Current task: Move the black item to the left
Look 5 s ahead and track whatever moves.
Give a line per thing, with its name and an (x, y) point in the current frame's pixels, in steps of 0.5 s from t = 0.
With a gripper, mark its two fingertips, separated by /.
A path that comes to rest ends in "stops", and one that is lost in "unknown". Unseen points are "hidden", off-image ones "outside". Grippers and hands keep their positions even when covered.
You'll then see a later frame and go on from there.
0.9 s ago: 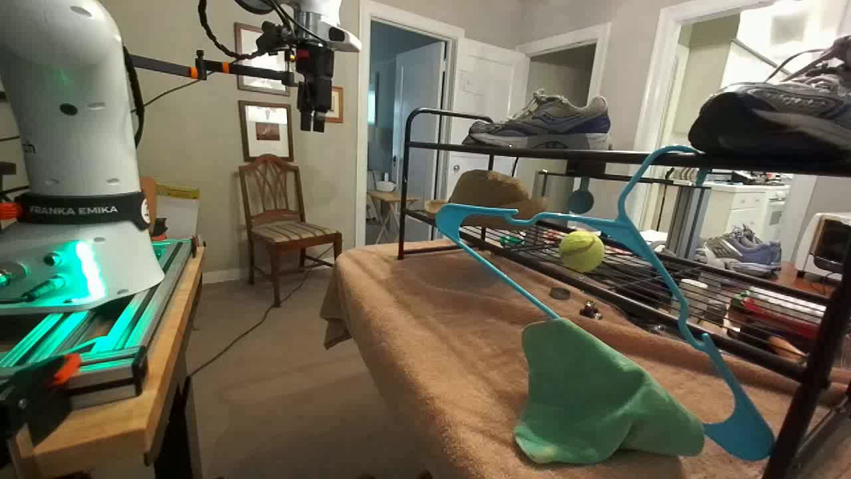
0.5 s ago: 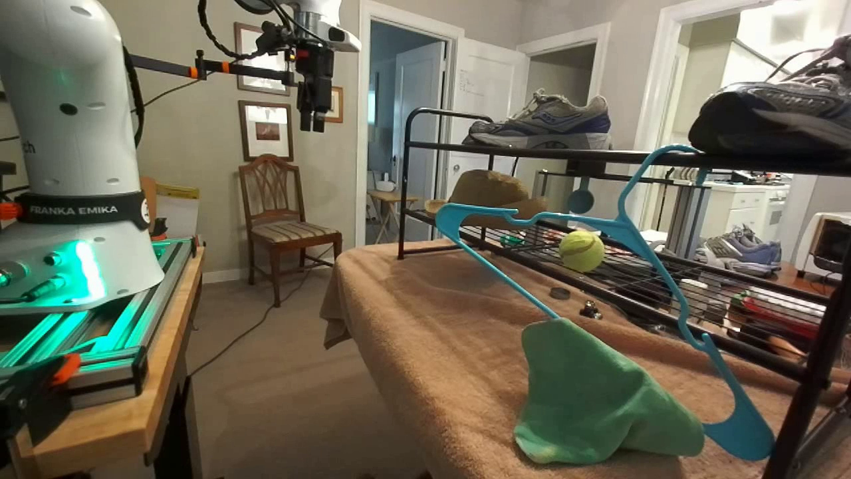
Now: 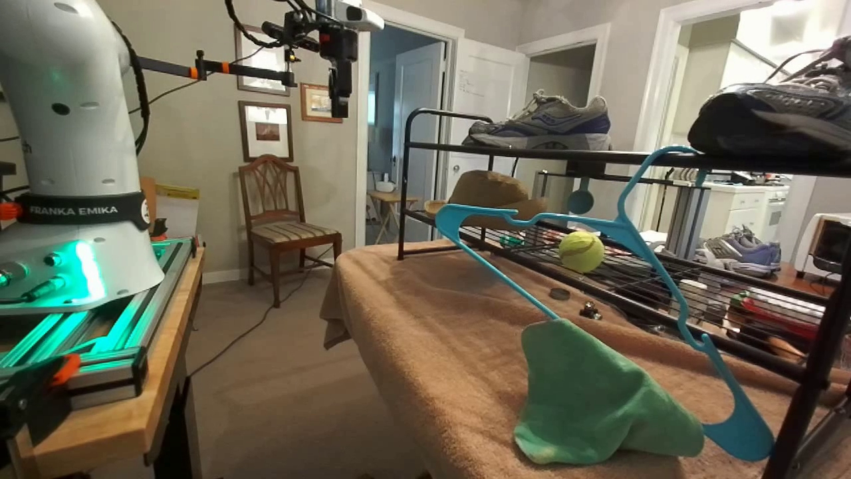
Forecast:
gripper: (343, 118)/(336, 118) (388, 84)/(384, 86) (432, 60)/(426, 66) (465, 55)/(448, 63) (465, 54)/(447, 62) (495, 42)/(476, 50) (520, 73)/(512, 75) (520, 102)/(520, 102) (517, 118)/(517, 118) (526, 126)/(526, 126) (522, 136)/(522, 136)

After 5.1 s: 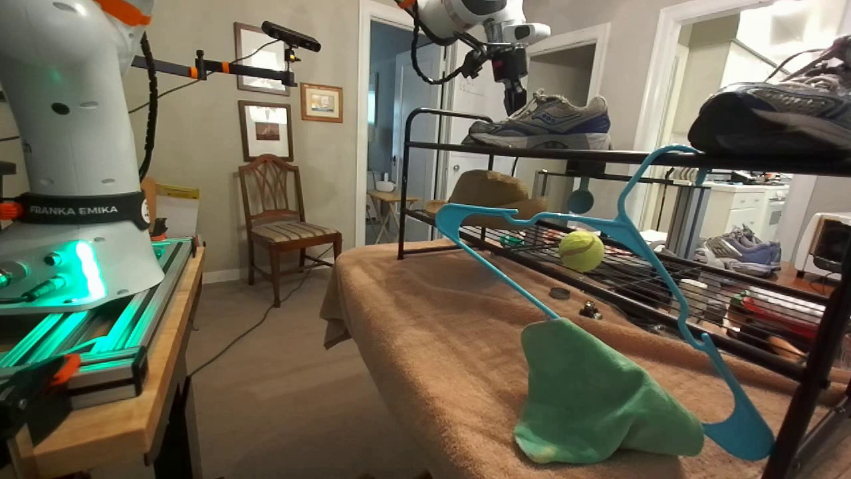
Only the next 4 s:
black cloth item: (496, 133) (484, 133) (471, 133) stops
gripper: (521, 137)/(520, 137) (500, 138)/(500, 138) (480, 131)/(480, 131) (471, 130)/(471, 130) (463, 129)/(463, 129) (457, 128)/(457, 128) (465, 119)/(465, 119) (469, 62)/(460, 69) outside/(430, 21)

